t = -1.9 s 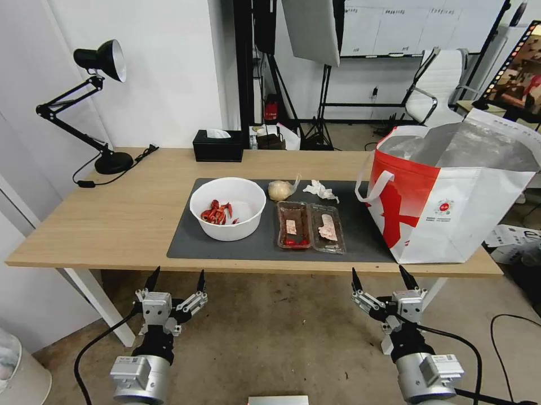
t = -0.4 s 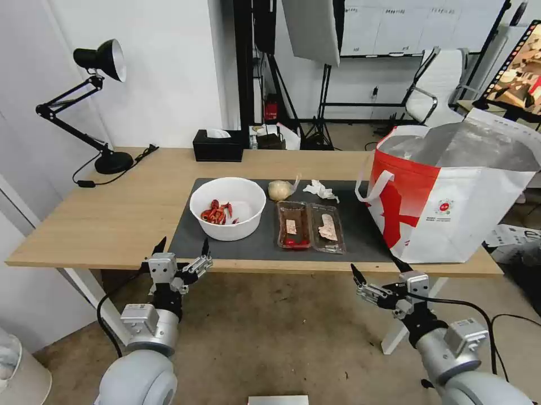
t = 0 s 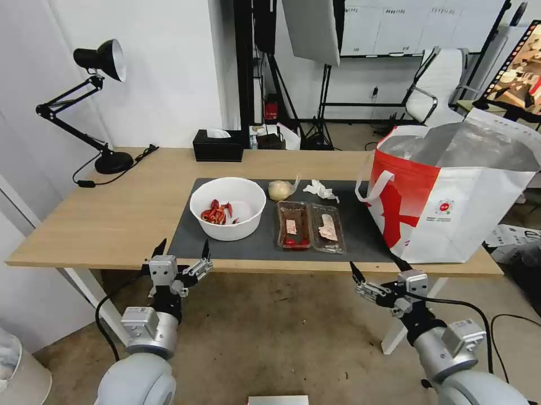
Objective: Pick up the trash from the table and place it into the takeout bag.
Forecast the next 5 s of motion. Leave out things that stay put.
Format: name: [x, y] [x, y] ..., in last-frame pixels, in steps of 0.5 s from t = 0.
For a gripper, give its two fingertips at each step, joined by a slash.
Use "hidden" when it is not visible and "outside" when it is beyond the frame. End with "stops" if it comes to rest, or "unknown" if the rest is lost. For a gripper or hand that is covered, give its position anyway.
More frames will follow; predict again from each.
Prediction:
clear plastic clamshell food container: [310, 227] [310, 227] [310, 227] [310, 227] [310, 227] [310, 227] [311, 227] [312, 223] [303, 221] [298, 223] [298, 223]
robot's left gripper: [164, 242]/[208, 242] [165, 243]/[209, 243] [161, 244]/[206, 244] [152, 250]/[197, 249] [148, 253]/[192, 252] [148, 255]/[192, 254] [145, 257]/[190, 255] [145, 258]/[190, 256] [146, 260]/[191, 258] [142, 259]/[187, 256] [144, 254]/[188, 251]
robot's right gripper: [394, 254]/[353, 262] [393, 252]/[352, 260] [377, 253]/[345, 245] [330, 249]/[323, 218] [312, 249]/[303, 218] [311, 253]/[302, 222] [310, 253]/[301, 222] [321, 246]/[311, 216] [329, 222]/[312, 198] [309, 228]/[293, 202] [313, 171]/[292, 177]

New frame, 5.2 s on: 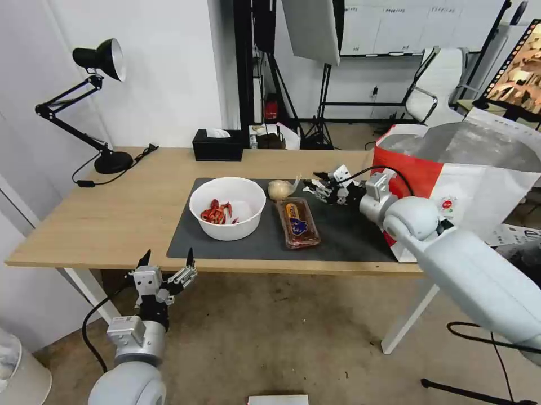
robot's left gripper: [148, 252]/[191, 249] [161, 251]/[203, 249] [208, 254]/[242, 253] [236, 255]/[263, 246] [248, 245]/[274, 235] [256, 237]/[282, 226] [273, 237]/[298, 225] [277, 233]/[300, 218] [282, 235]/[304, 220] [288, 232]/[298, 225] [291, 230]/[291, 230]
robot's right gripper: [316, 172]/[305, 182] [299, 200]/[299, 200] [290, 204]/[290, 204] [285, 202]/[285, 203] [291, 202]/[291, 202] [295, 204]/[295, 204] stops

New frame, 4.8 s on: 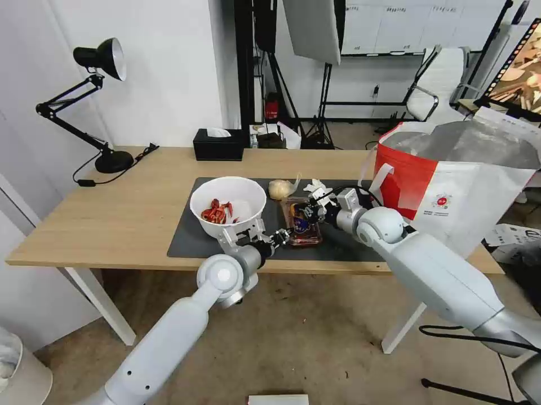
clear plastic clamshell food container: [301, 221] [303, 219] [291, 177] [362, 102] [443, 80] [456, 140] hidden hidden hidden hidden hidden
robot's left gripper: [289, 231]/[293, 229] [292, 224]/[292, 224] [276, 187]/[277, 187] [304, 108]/[304, 108] [420, 98]/[420, 98] [433, 124]/[437, 132] [376, 105]/[399, 130] [229, 186]/[265, 206] [182, 260]/[221, 272] [186, 268]/[225, 280] [188, 263]/[226, 274]
robot's right gripper: [296, 206]/[296, 206] [300, 178]/[299, 177] [352, 176]/[333, 178] [400, 236]/[359, 248] [408, 253]/[366, 261] [407, 252]/[364, 260] [406, 246]/[363, 254] [417, 237]/[370, 246] [416, 262]/[371, 269] [412, 283]/[370, 288] [410, 278]/[369, 282]

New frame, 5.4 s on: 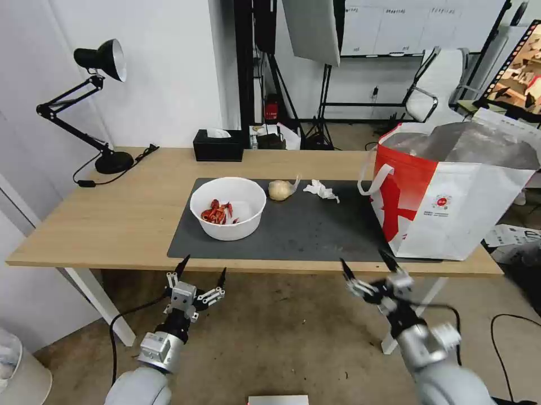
crumpled white tissue: [320, 191] [320, 191] [320, 191] [320, 191] [320, 191] [320, 191] [320, 190] [320, 190] [324, 171] [362, 124] [422, 112]
robot's right gripper: [380, 251]/[342, 260] [338, 205]/[305, 214] [339, 183]/[307, 184] [335, 186]/[305, 185] [339, 189]/[310, 186] [339, 189]/[311, 186] [332, 195]/[320, 193] [327, 196]/[327, 196] [330, 174]/[330, 174] [366, 131]/[366, 131] [451, 115]/[451, 115]

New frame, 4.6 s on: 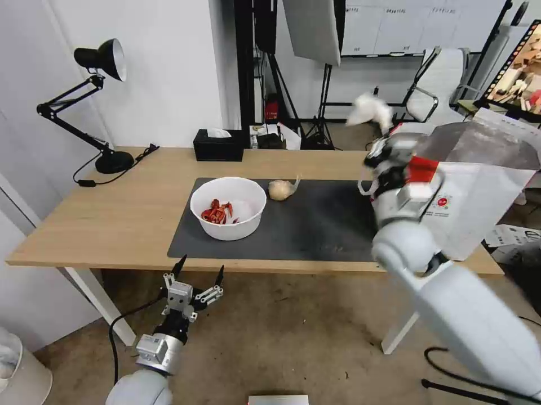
crumpled white tissue: [371, 113] [435, 112] [441, 119] hidden hidden hidden hidden hidden hidden hidden hidden
robot's right gripper: [386, 119]/[385, 119] [457, 117]/[456, 117] [471, 129]/[447, 126] [478, 131]/[428, 126] [389, 175]/[349, 179] [389, 248]/[351, 256] [383, 268]/[347, 273] [371, 250]/[336, 256] [333, 186]/[302, 191] [298, 172]/[271, 177] [292, 182]/[265, 189]

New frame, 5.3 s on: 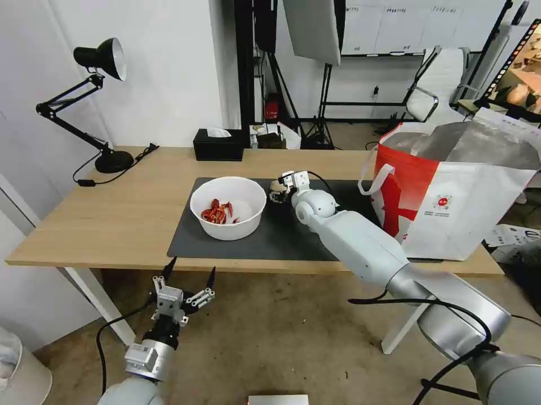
plastic-wrapped bun: [281, 190] [291, 179] [330, 159] [381, 143] [421, 137] [452, 132] hidden hidden hidden hidden hidden
robot's left gripper: [174, 259]/[215, 269] [174, 259]/[215, 268] [177, 260]/[218, 270] [178, 263]/[220, 273] [179, 266]/[222, 276] [180, 265]/[222, 275] [181, 263]/[223, 273] [166, 263]/[212, 271] [170, 266]/[215, 274] stops
robot's right gripper: [292, 186]/[272, 191] [286, 180]/[280, 182] [329, 172]/[327, 173] [424, 119]/[421, 119] [465, 130]/[460, 130] [474, 131]/[441, 132] [481, 124]/[428, 124] [414, 136]/[372, 138] [408, 225]/[370, 232] [388, 268]/[352, 273] [384, 270]/[348, 275]

